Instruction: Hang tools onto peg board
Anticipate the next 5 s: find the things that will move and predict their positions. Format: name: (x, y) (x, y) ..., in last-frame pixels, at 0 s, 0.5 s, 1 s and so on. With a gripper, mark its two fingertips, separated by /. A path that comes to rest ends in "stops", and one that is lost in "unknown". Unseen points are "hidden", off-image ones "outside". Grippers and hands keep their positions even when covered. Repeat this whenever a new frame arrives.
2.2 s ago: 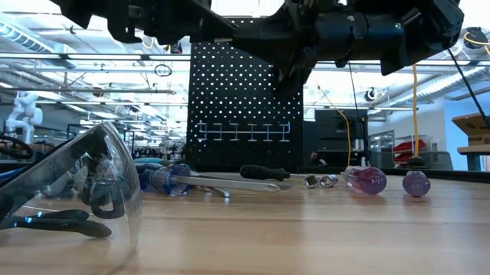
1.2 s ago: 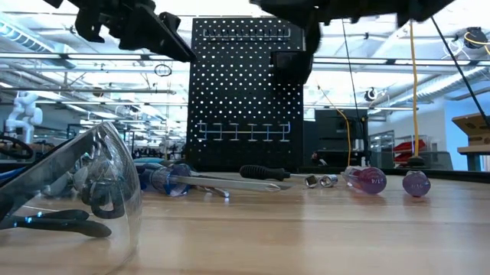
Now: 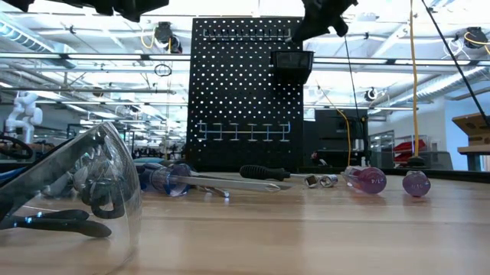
chrome socket: (328, 181) (328, 181) (328, 181) (328, 181) (328, 181) (327, 181) (326, 180) (324, 180) (309, 106) (288, 29) (290, 30)
chrome socket: (312, 181) (312, 181) (312, 181) (312, 181) (312, 181) (310, 181) (308, 181) (305, 180) (294, 179) (287, 178) (284, 178)
red and clear screwdriver: (363, 179) (363, 179) (363, 179) (363, 179) (363, 179) (369, 179) (380, 179) (391, 179) stops
red and clear screwdriver: (416, 183) (416, 183) (416, 183) (416, 183) (416, 183) (425, 183) (440, 183) (455, 183) stops
robot's left gripper: outside outside (172, 10)/(165, 6) (187, 22)/(181, 20) (195, 32)/(191, 31) (196, 38)/(191, 37) stops
robot's right gripper: (294, 41)/(294, 41) (292, 36)/(297, 39) (297, 27)/(301, 33) (317, 69)/(317, 76) (327, 130)/(321, 132) (327, 159)/(318, 155) (333, 189)/(323, 183) (326, 185)/(324, 184) (297, 92)/(296, 92) (287, 21)/(289, 21) (292, 36)/(295, 37)

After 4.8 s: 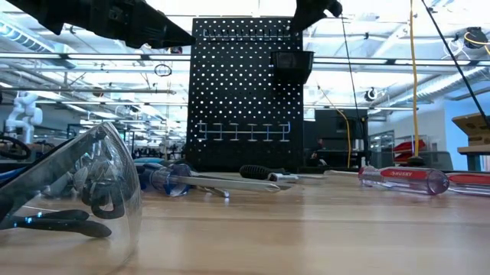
chrome socket: (283, 178) (285, 178) (287, 178) (288, 178) (288, 178) (286, 178) (285, 137) (285, 69) (285, 2) hidden hidden
robot's right gripper: (291, 33)/(293, 34) (289, 35)/(297, 37) (281, 33)/(282, 43) (285, 107)/(278, 112) (284, 136)/(272, 135) (281, 188)/(271, 181) (282, 195)/(280, 193) (249, 57)/(249, 59) outside/(275, 1) (282, 28)/(284, 29) (277, 47)/(279, 47)

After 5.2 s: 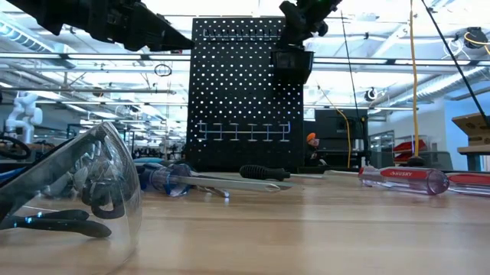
black-handled screwdriver: (279, 174) (279, 174) (279, 174) (279, 174) (279, 174) (279, 174) (279, 174) (279, 174) (277, 150) (275, 109) (264, 38)
robot's left gripper: (194, 44)/(188, 43) (194, 44)/(188, 44) (193, 46)/(188, 46) (194, 45)/(188, 44) (193, 47)/(188, 45) (187, 60)/(182, 55) (186, 81)/(181, 78) (196, 92)/(190, 90) (196, 93)/(190, 91) (202, 46)/(192, 40) (188, 14)/(178, 5)
robot's right gripper: (278, 48)/(280, 48) (277, 48)/(282, 49) (270, 39)/(276, 41) (254, 25)/(259, 32) (238, 85)/(242, 89) (264, 113)/(268, 114) (273, 135)/(277, 136) (271, 150)/(276, 150) (272, 191)/(277, 189) (266, 151)/(269, 151) (253, 36)/(254, 41)

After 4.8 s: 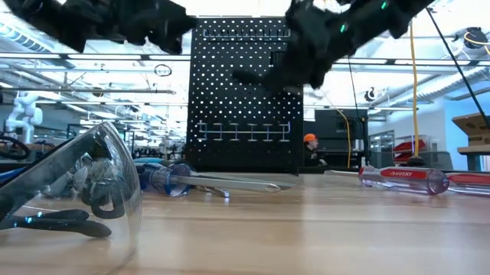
black-handled screwdriver: (273, 84) hidden hidden hidden hidden (245, 2) (245, 2) (243, 4) (242, 6) (240, 29) (238, 50)
robot's left gripper: (196, 19)/(185, 11) (205, 7)/outside outside outside outside outside outside outside outside (243, 11)/(243, 2) (247, 21)/(250, 14)
robot's right gripper: (261, 83)/(263, 86) outside/(237, 2) outside outside outside outside (235, 0)/(237, 7) (229, 0)/(232, 7) (229, 0)/(232, 7) (243, 14)/(255, 28) (244, 20)/(254, 33)

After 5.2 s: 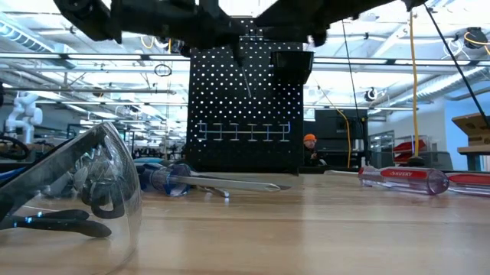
black-handled screwdriver: (237, 55) (245, 71) (260, 80) (265, 85) (267, 88) (269, 92) (276, 108) (281, 115) (283, 119) stops
robot's left gripper: (239, 36)/(244, 31) (242, 62)/(248, 57) (255, 68)/(262, 63) (263, 75)/(269, 71) (264, 79)/(270, 74) (266, 82)/(273, 78) (272, 95)/(279, 91) (277, 101)/(286, 98) (276, 109)/(289, 105) (275, 112)/(287, 109) (269, 97)/(279, 93)
robot's right gripper: (255, 24)/(265, 36) (315, 26)/(323, 39) (317, 35)/(327, 44) stops

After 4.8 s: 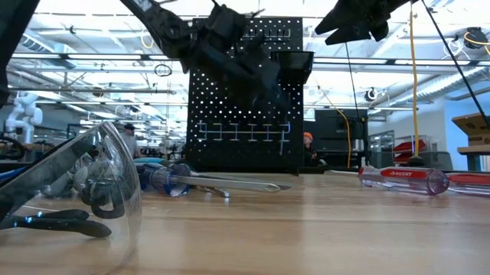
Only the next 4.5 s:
silver wrench: (212, 189) (212, 189) (212, 189) (212, 189) (214, 188) (224, 183) (233, 177) (241, 136) hidden hidden
robot's left gripper: (275, 106)/(287, 103) (244, 75)/(252, 68) (194, 35)/(200, 28) (193, 30)/(183, 19) (178, 28)/(166, 15) (178, 32)/(166, 18) (178, 32)/(166, 19) (178, 33)/(167, 20) (164, 33)/(157, 21) (162, 23)/(154, 8)
robot's right gripper: (316, 32)/(325, 42) (309, 48)/(319, 57) (284, 76)/(293, 89) (230, 64)/(240, 88) (183, 139)/(208, 147) (174, 172)/(200, 176) (199, 198)/(213, 195) (200, 165)/(210, 165) (198, 1)/(206, 9) outside

